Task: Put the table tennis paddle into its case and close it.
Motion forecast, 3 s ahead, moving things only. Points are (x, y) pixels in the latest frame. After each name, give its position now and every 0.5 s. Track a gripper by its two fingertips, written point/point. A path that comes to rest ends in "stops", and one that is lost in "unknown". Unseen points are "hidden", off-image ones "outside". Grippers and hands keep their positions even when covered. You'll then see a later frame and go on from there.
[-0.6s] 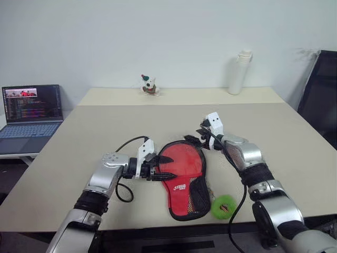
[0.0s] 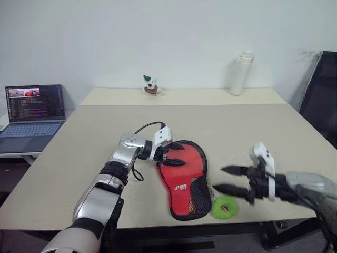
red and black paddle case: (185, 179) (185, 179) (185, 179) (187, 180) (191, 181) (190, 185) (188, 186)
green plush ring zipper charm: (224, 207) (224, 205) (225, 203) (232, 197) (235, 218) (228, 246) (204, 246)
left gripper: (185, 148)/(186, 163) (187, 153)/(188, 169) (189, 159)/(190, 174) (191, 160)/(193, 175) (196, 161)/(198, 177) stops
right gripper: (221, 169)/(212, 186) (221, 181)/(214, 201) (222, 194)/(216, 217) (228, 195)/(225, 205) (233, 219)/(230, 228) outside (227, 251)/(225, 252)

